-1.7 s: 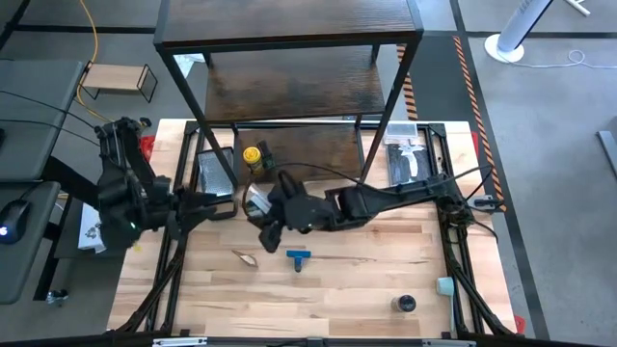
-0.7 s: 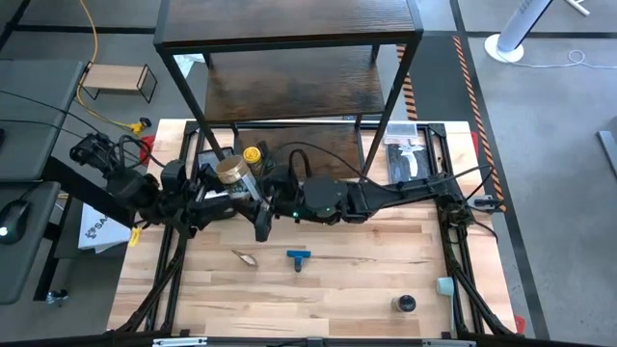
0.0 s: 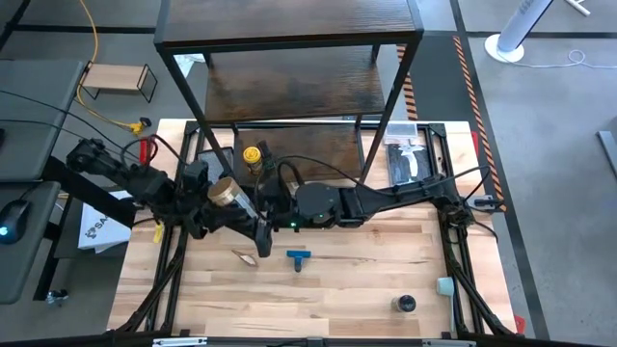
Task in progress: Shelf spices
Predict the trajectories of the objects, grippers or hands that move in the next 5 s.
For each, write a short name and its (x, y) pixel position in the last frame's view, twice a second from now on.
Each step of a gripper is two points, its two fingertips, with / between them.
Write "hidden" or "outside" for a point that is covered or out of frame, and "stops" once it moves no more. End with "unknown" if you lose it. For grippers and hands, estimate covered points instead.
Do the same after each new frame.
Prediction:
tan-lidded spice jar: (233, 200) (235, 205) (236, 209) (239, 211) (245, 209) (250, 207) (253, 206) (255, 206) (256, 206) (274, 219) (283, 202)
robot's left gripper: (259, 189)/(247, 209) (257, 184)/(250, 200) (250, 190)/(245, 205) (261, 205)/(261, 223) (269, 195)/(269, 215) (275, 201)/(273, 222) (275, 202)/(273, 223) (275, 201)/(273, 223) (269, 196)/(265, 225) (227, 176)/(228, 198) (222, 185)/(224, 202)
robot's right gripper: (226, 219)/(232, 202) (227, 218)/(234, 201) (245, 223)/(253, 201) (251, 214)/(263, 192) (243, 214)/(254, 191) (240, 213)/(250, 190) (240, 216)/(247, 195) (240, 215)/(247, 195) (242, 215)/(249, 195) (266, 227)/(275, 208) (266, 218)/(279, 206)

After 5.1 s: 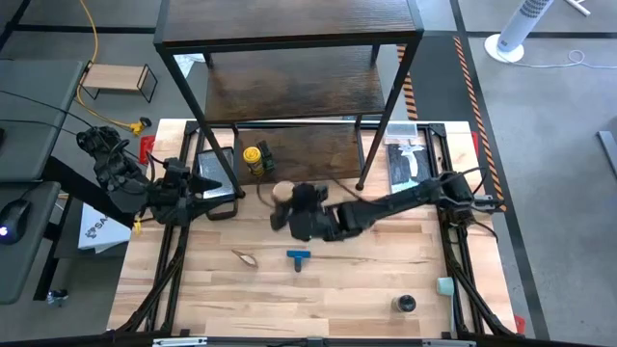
tan-lidded spice jar: (284, 197) (293, 167) (287, 149) (283, 155) stops
robot's left gripper: (222, 185)/(224, 202) (219, 188)/(218, 204) (218, 187)/(216, 204) (218, 187)/(216, 204) (219, 187)/(216, 204) (219, 202)/(213, 220) (232, 243)/(225, 270) (260, 268)/(261, 289) (267, 272)/(267, 289) stops
robot's right gripper: (271, 199)/(287, 190) (282, 160)/(299, 156) (276, 145)/(292, 138) (271, 149)/(288, 140) (268, 143)/(285, 132) (254, 170)/(270, 153) (309, 226)/(327, 208) (339, 273)/(350, 249) (372, 320)/(382, 295) (412, 313)/(434, 302) (396, 302)/(418, 296)

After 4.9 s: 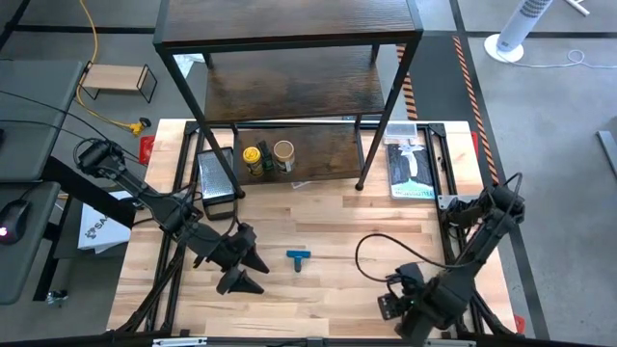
robot's left gripper: (268, 272)/(263, 292) (269, 269)/(266, 288) (270, 268)/(267, 287) (268, 269)/(257, 286) (249, 235)/(236, 251) (246, 235)/(232, 251) (246, 234)/(234, 250) (246, 234)/(234, 250) (248, 250)/(243, 269) (254, 272)/(253, 289) (257, 270)/(259, 288)
robot's right gripper: (392, 305)/(414, 300) (397, 304)/(419, 299) (391, 306)/(412, 301) (371, 297)/(382, 294) (321, 193)/(333, 186) (326, 165)/(337, 159) (316, 164)/(329, 157) (307, 158)/(323, 150) (334, 210)/(347, 195) (335, 214)/(351, 206) (334, 219)/(349, 212)

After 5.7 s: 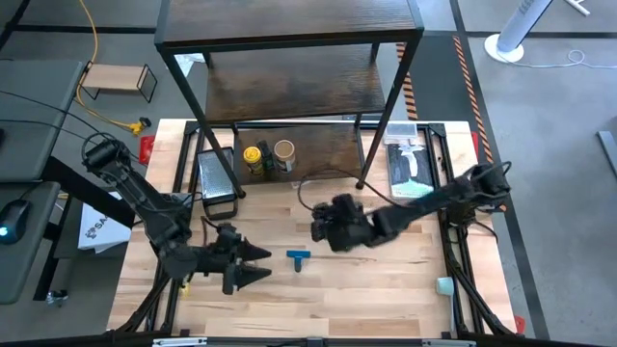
black-capped spice jar: hidden (339, 173) (326, 172) (307, 159) stops
robot's left gripper: (271, 256)/(272, 273) (236, 209)/(226, 229) (218, 198)/(206, 222) (215, 200)/(201, 224) (213, 193)/(200, 216) (212, 192)/(199, 214) (212, 193)/(199, 214) (221, 240)/(208, 257) (235, 271)/(234, 297) (233, 246)/(229, 275) (245, 243)/(239, 267)
robot's right gripper: (313, 216)/(322, 212) (329, 166)/(341, 164) (317, 163)/(329, 161) (299, 153)/(310, 148) (296, 148)/(307, 144) (290, 150)/(310, 144) (298, 145)/(321, 138) (291, 209)/(310, 193) (291, 235)/(310, 213) stops

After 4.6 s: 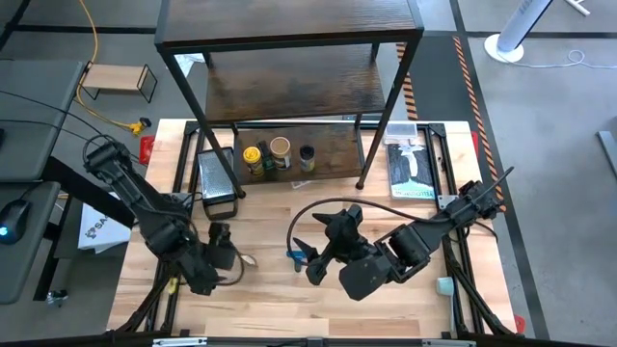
orange-brown spice packet: (245, 258) hidden hidden hidden (281, 234) (303, 232) (337, 248) (337, 200) (345, 167) (333, 160) (330, 154)
robot's left gripper: (233, 247)/(227, 276) (246, 243)/(240, 266) (243, 252)/(243, 252) (262, 234)/(262, 234) (267, 225)/(267, 225) (260, 230)/(259, 231) (232, 240)/(234, 249) (245, 238)/(249, 245) (242, 245)/(246, 253) (242, 244)/(246, 252) (240, 251)/(244, 259)
robot's right gripper: (294, 238)/(312, 215) (294, 237)/(313, 215) (306, 253)/(323, 233) (281, 258)/(293, 234) (276, 237)/(287, 215) (292, 226)/(293, 224) (342, 248)/(344, 246) (333, 195)/(334, 195) (346, 158)/(348, 158) (331, 157)/(335, 157) (328, 155)/(332, 154)

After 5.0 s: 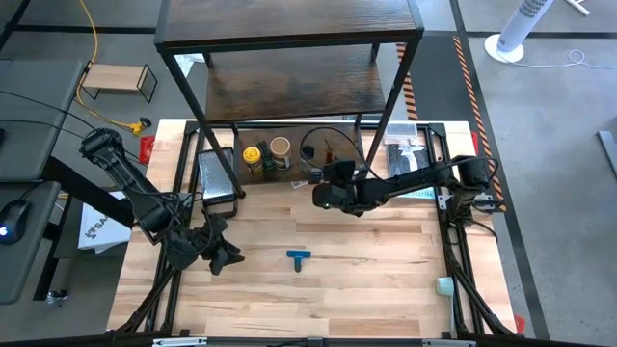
robot's left gripper: (240, 251)/(244, 259) (239, 253)/(242, 261) (229, 263)/(229, 272) (226, 257)/(225, 265) (226, 245)/(219, 255) (275, 209)/(275, 209) (281, 218)/(281, 218) (253, 235)/(253, 235) (247, 239)/(247, 239) stops
robot's right gripper: (328, 155)/(332, 154) (320, 155)/(332, 153) (316, 160)/(329, 156) (318, 154)/(331, 150) (315, 167)/(323, 160) (360, 194)/(360, 194) (344, 183)/(344, 183) (340, 167)/(340, 167) (342, 174)/(342, 174) (356, 188)/(356, 188) (371, 188)/(371, 188)

